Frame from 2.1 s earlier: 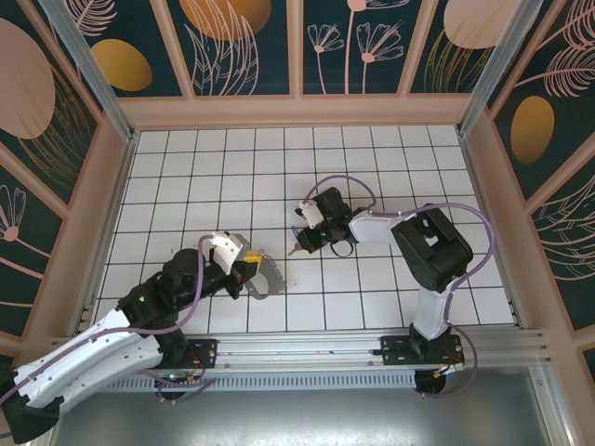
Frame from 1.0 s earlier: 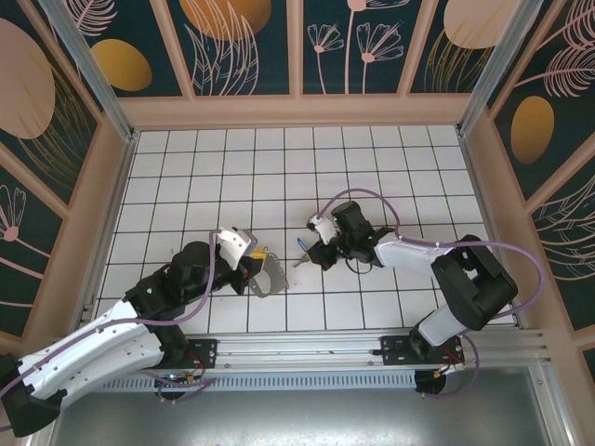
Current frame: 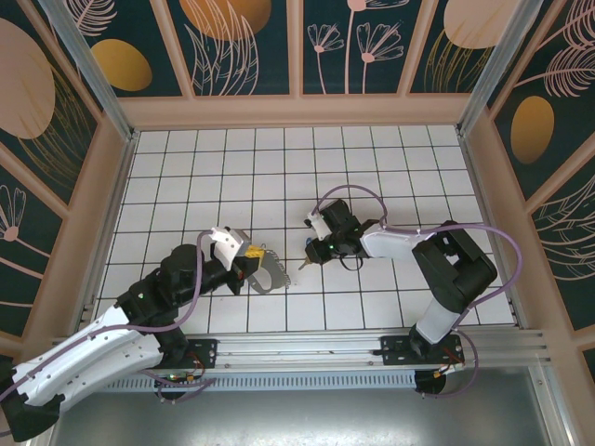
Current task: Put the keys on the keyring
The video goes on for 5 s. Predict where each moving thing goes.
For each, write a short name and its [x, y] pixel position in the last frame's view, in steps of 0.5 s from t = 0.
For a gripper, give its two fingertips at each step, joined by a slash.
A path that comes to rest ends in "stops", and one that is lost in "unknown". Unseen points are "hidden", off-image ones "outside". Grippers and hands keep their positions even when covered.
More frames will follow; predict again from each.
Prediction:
key with blue tag: [307, 256] [307, 256] [307, 256] [306, 255] [306, 255] [304, 249] [302, 247] [297, 249] [289, 251] [285, 251] [282, 249]
robot's left gripper: [262, 252]/[262, 252] [262, 252]/[262, 252] [262, 252]/[262, 252] [262, 252]/[262, 252] [262, 252]/[262, 252] [262, 252]/[263, 252] [264, 251]/[264, 251] [276, 255]/[276, 255] stops
robot's right gripper: [309, 254]/[314, 251] [309, 254]/[314, 252] [310, 255]/[315, 253] [309, 255]/[313, 253] [310, 255]/[311, 254] [310, 253]/[310, 253] [304, 255]/[304, 255] [302, 252]/[302, 251] [293, 257]/[293, 256] [289, 257]/[289, 257] [285, 253]/[285, 253]

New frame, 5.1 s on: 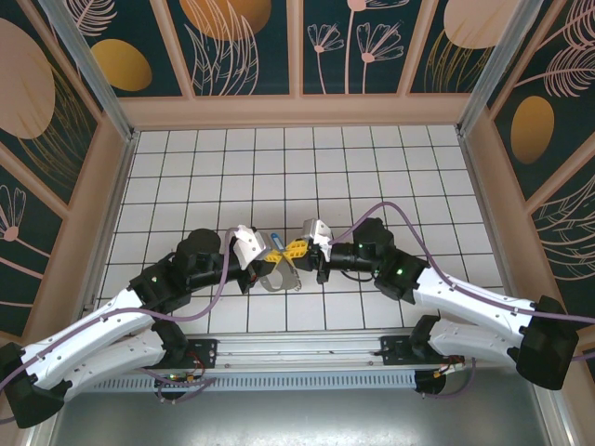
key with blue tag: [282, 248] [280, 248] [279, 248] [279, 248] [280, 248] [279, 247] [279, 246] [278, 245] [282, 241] [283, 258] [291, 270]
robot's left gripper: [280, 257]/[280, 257] [280, 257]/[280, 257] [280, 257]/[280, 257] [280, 257]/[280, 258] [279, 257]/[279, 257] [279, 257]/[279, 257] [279, 258]/[279, 258] [278, 257]/[278, 257] [277, 256]/[277, 256] [278, 258]/[278, 258] [283, 268]/[283, 268]
robot's right gripper: [285, 253]/[285, 252] [284, 252]/[284, 252] [282, 252]/[282, 251] [282, 251]/[282, 250] [283, 251]/[283, 250] [283, 250]/[283, 249] [285, 250]/[285, 249] [285, 249]/[285, 249] [286, 245]/[286, 245] [296, 241]/[304, 227] [299, 265]/[302, 248]

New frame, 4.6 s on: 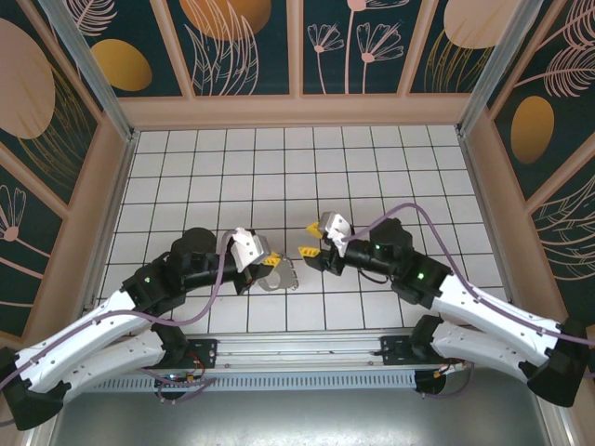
metal keyring plate with rings: [278, 273] [283, 284] [279, 289] [276, 291] [276, 289] [279, 277] [276, 273] [281, 273] [282, 276] stops
key with blue tag: [284, 262] [291, 272] [291, 279] [289, 282] [288, 279] [287, 269] [282, 266] [283, 266] [283, 267] [284, 266] [285, 272]
robot's left gripper: [279, 259]/[279, 259] [283, 270]/[283, 270] [282, 275]/[282, 275] [282, 277]/[282, 277] [280, 275]/[280, 275] [273, 254]/[276, 264] [274, 248]/[277, 256] [272, 255]/[275, 263] [272, 255]/[275, 263] [274, 253]/[278, 264] [276, 261]/[277, 263]
robot's right gripper: [299, 248]/[306, 231] [299, 268]/[301, 251] [292, 276]/[292, 260] [288, 275]/[287, 263] [287, 273]/[287, 272] [286, 256]/[286, 255] [279, 259]/[279, 258] [279, 257]/[279, 256] [281, 259]/[281, 259] [284, 262]/[284, 262] [283, 264]/[283, 263]

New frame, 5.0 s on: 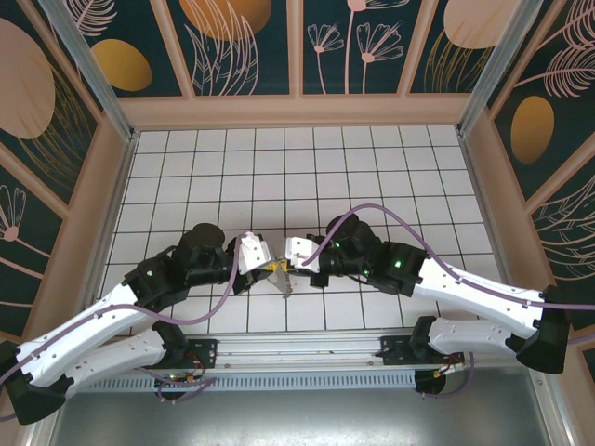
metal keyring plate with rings: [281, 280] [281, 278] [282, 277] [284, 276] [286, 275] [289, 275] [297, 274] [285, 269] [283, 275] stops
robot's right gripper: [283, 264]/[283, 264] [280, 264]/[281, 261] [282, 266]/[282, 262] [284, 264]/[284, 263] [286, 262]/[286, 261] [286, 262]/[286, 262] [286, 260]/[286, 259] [285, 261]/[286, 254] [287, 263]/[289, 252] [290, 263]/[292, 251] [288, 267]/[289, 256]

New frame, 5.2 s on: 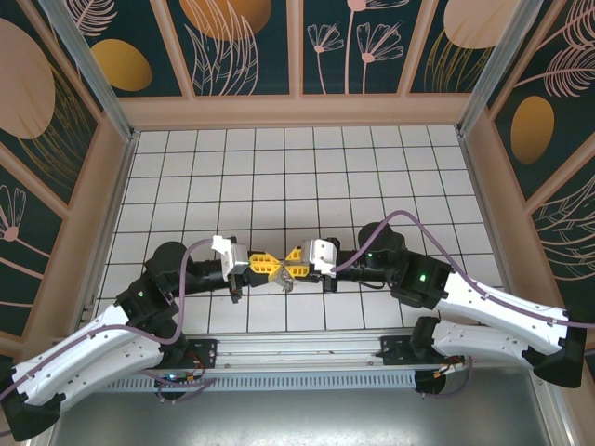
robot's left gripper: [281, 265]/[281, 265] [280, 258]/[282, 267] [279, 247]/[282, 260] [281, 253]/[282, 257] [282, 256]/[282, 256] [279, 257]/[279, 257] [278, 258]/[278, 258] stops
robot's right gripper: [287, 267]/[288, 260] [289, 260]/[289, 260] [287, 253]/[287, 252] [286, 255]/[287, 255] [286, 256]/[286, 256] [283, 257]/[283, 256] [281, 264]/[281, 259] [285, 266]/[286, 261] [285, 264]/[285, 264] [291, 268]/[293, 251] [298, 270]/[300, 252]

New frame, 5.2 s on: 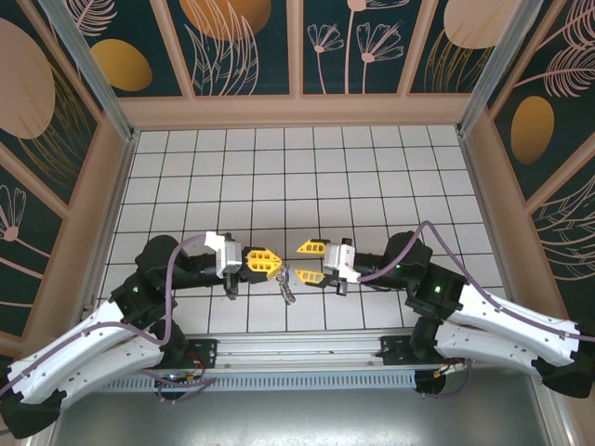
metal keyring plate with rings: [284, 283] [281, 281] [280, 283] [276, 285] [279, 270] [284, 274] stops
key with blue tag: [286, 274] [284, 274] [284, 275] [284, 275] [283, 263] stops
robot's left gripper: [282, 262]/[282, 262] [282, 262]/[282, 262] [283, 261]/[283, 261] [284, 260]/[284, 261] [280, 243]/[284, 258] [280, 247]/[283, 258] [280, 255]/[281, 258] [282, 259]/[282, 259] [277, 256]/[277, 256] stops
robot's right gripper: [295, 270]/[298, 252] [286, 267]/[287, 256] [284, 264]/[284, 261] [283, 263]/[283, 262] [286, 250]/[286, 250] [286, 255]/[286, 254] [285, 258]/[285, 257] [287, 260]/[287, 259] [283, 256]/[283, 255] stops

